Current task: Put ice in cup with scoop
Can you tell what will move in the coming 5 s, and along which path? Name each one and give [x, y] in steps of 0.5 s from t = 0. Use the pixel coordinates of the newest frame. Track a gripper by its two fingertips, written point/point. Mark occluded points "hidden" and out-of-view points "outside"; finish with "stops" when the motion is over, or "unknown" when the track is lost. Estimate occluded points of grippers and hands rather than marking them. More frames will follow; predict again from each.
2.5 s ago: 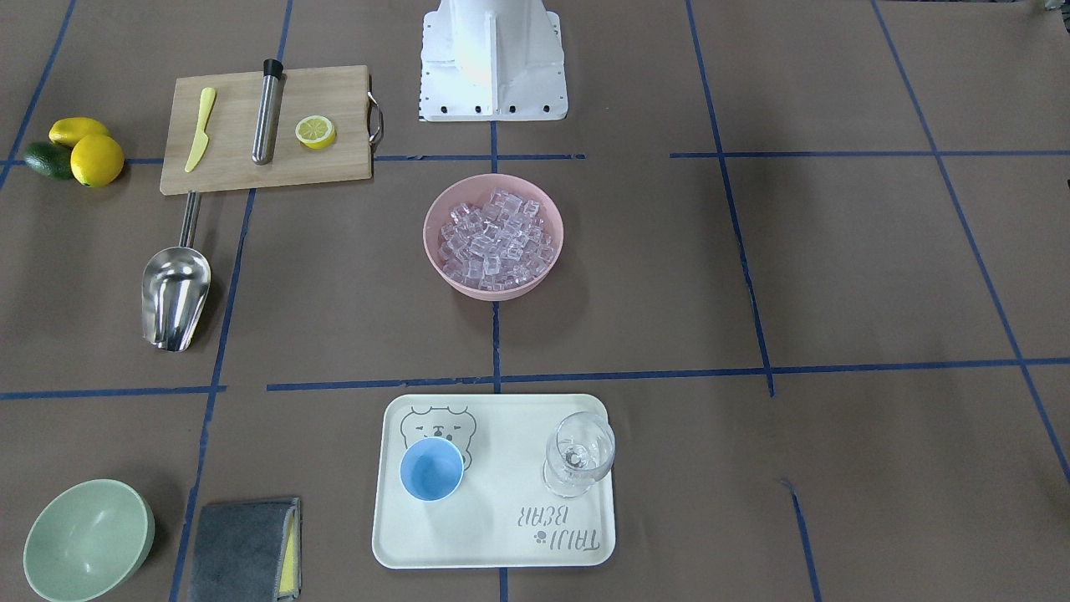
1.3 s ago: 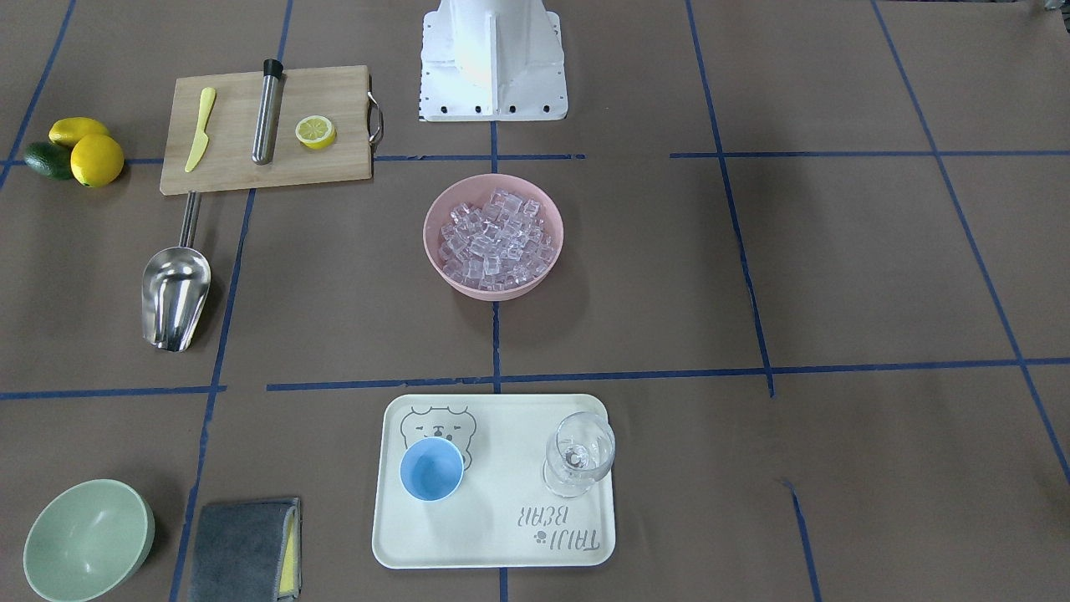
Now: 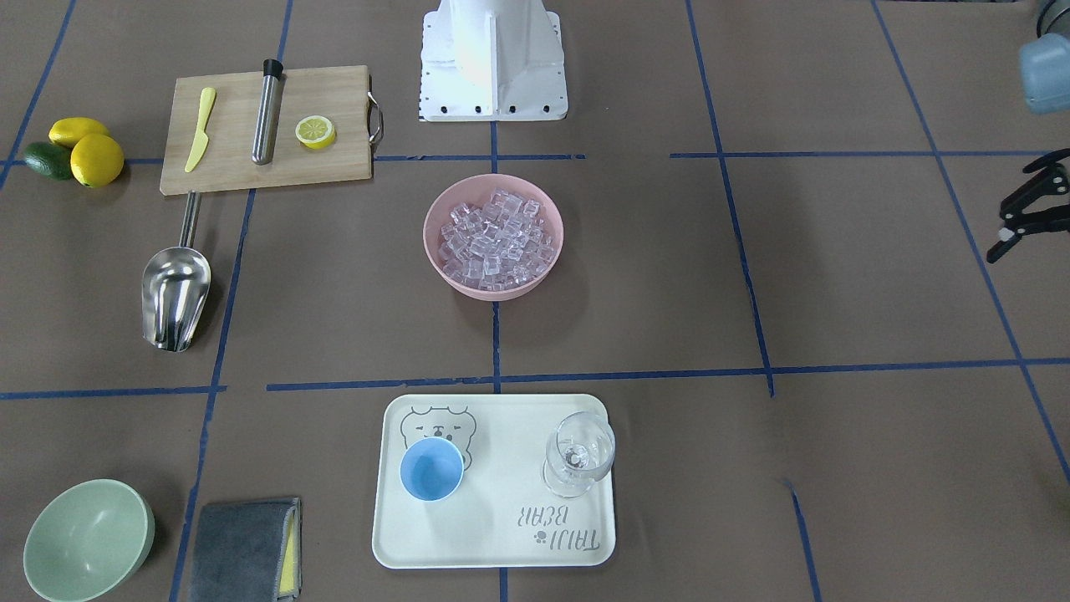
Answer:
robot's left gripper: [1067, 305]/[987, 261] [881, 311]/[828, 259] [736, 298]/[708, 244] [643, 281]/[627, 231] [585, 267]/[571, 218] [554, 265]/[540, 216] stops
robot's right gripper: outside outside [82, 242]/[7, 261] [146, 238]/[78, 254] [170, 239]/[103, 250] [181, 237]/[115, 246] [194, 223]/[129, 228] [218, 215]/[160, 215] [219, 219]/[171, 219] [212, 221]/[179, 220] [203, 219]/[189, 220]

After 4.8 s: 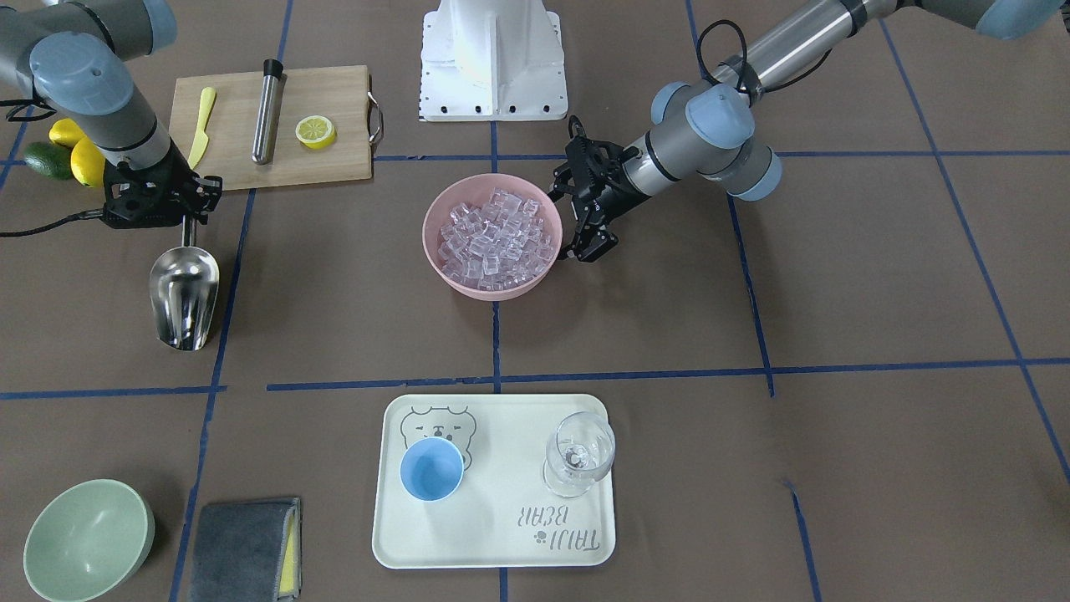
metal scoop: [184, 283] [205, 277] [241, 253] [293, 222] [349, 189] [386, 174] [399, 178] [413, 182] [428, 191] [445, 202] [461, 213]
robot's right gripper: [204, 220]/[190, 220] [205, 216]/[191, 220] [207, 213]/[194, 221] [240, 187]/[230, 198] [285, 136]/[275, 146] [327, 119]/[317, 128] [352, 120]/[343, 129] [354, 117]/[345, 126] [360, 126]/[352, 135] [383, 142]/[376, 150] [401, 161]/[394, 169]

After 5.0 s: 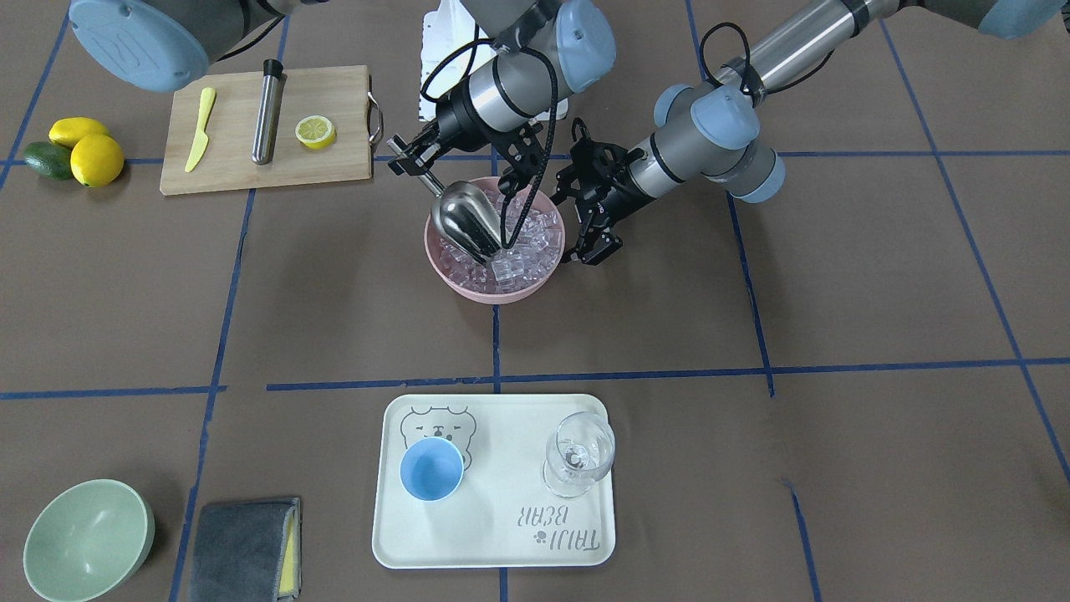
metal scoop: [460, 212] [470, 218] [470, 221] [468, 222] [466, 217] [445, 222] [403, 239] [348, 295] [319, 359] [336, 398] [335, 389]
cluster of clear ice cubes: [498, 252] [503, 254] [503, 251] [503, 248] [493, 238] [467, 241] [426, 258] [369, 314] [337, 376] [355, 417] [359, 411]
single clear ice cube: [528, 273] [533, 274] [540, 290] [548, 307] stops
robot's right gripper: [400, 159]/[393, 168] [409, 173]/[403, 182] [409, 190]/[403, 198] [396, 193]/[389, 201] [396, 198]/[389, 205] [374, 186]/[365, 194] [338, 197]/[327, 205] [273, 241]/[259, 249] [254, 299]/[238, 308] [278, 332]/[263, 341] [267, 315]/[254, 326]

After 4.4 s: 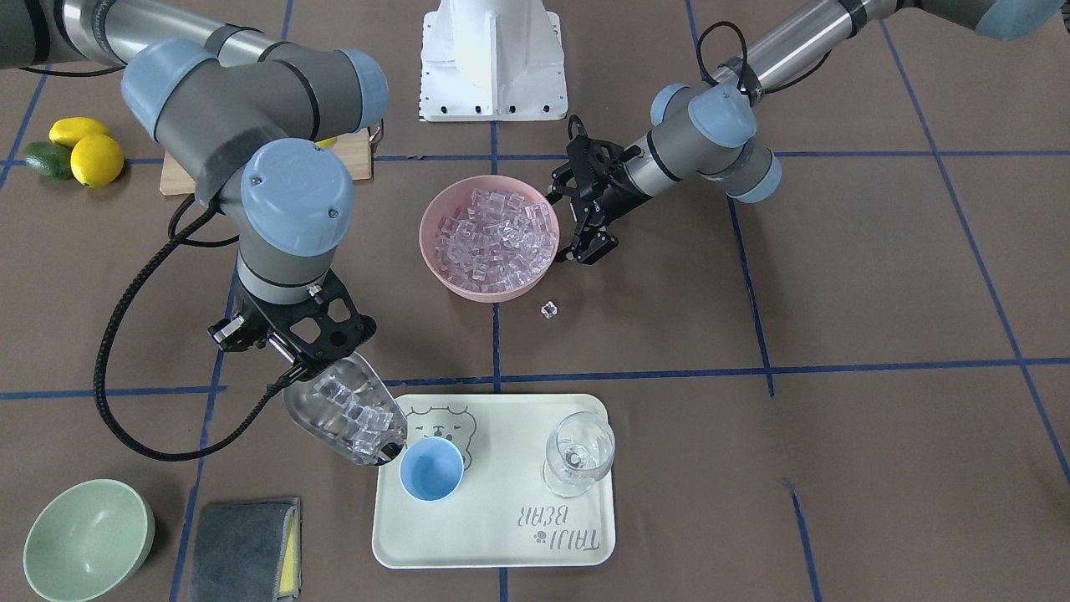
metal scoop: [336, 400] [335, 391] [335, 382] [334, 375] [331, 377] [328, 379] [330, 379] [321, 373] [267, 350] [212, 327] [173, 283]
cluster of clear ice cubes: [354, 418] [359, 412] [363, 406] [371, 407] [402, 439] [433, 472] stops
robot's right gripper: [274, 331]/[259, 340] [274, 321]/[260, 331] [261, 296]/[247, 308] [252, 286]/[237, 298] [256, 286]/[240, 297] [248, 278]/[232, 289] [248, 276]/[232, 287] [255, 273]/[238, 285] [245, 269]/[225, 278] [197, 227]/[177, 232] [162, 169]/[143, 169]

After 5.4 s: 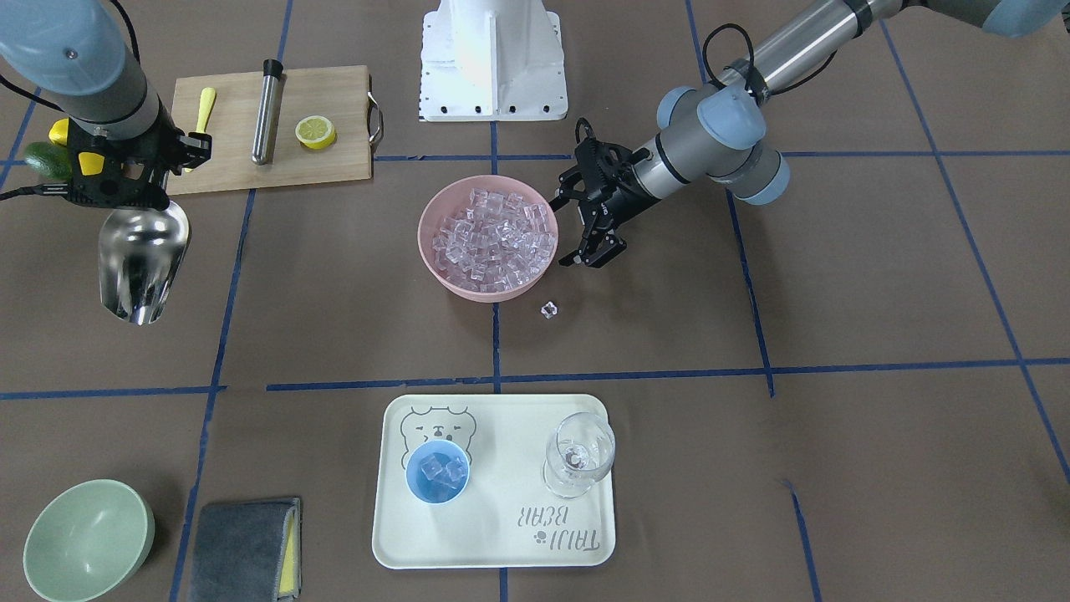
metal scoop: [144, 249] [161, 257] [170, 262] [177, 268] [184, 273] stops
robot's left gripper: [560, 271]/[544, 222] [560, 271]/[544, 223] [560, 271]/[544, 223] [559, 273]/[543, 224] [559, 273]/[542, 224] [559, 273]/[543, 224] [561, 274]/[545, 226] [565, 278]/[548, 229] [608, 306]/[584, 258] [737, 360]/[699, 315] [961, 383]/[893, 340]
robot's right gripper: [178, 168]/[160, 166] [194, 181]/[178, 179] [207, 194]/[192, 192] [212, 208]/[197, 206] [230, 215]/[168, 208] [174, 249]/[104, 240] [55, 261]/outside outside outside outside outside

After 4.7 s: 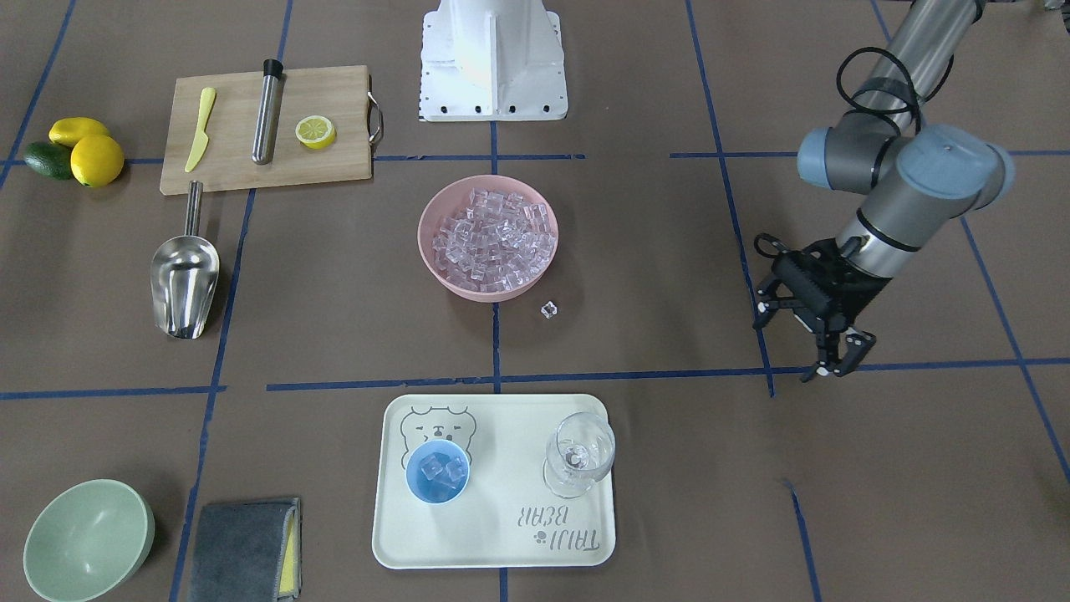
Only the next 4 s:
robot's left gripper: [800, 378]/[756, 332] [1062, 374]/[980, 336] outside outside outside outside outside outside outside

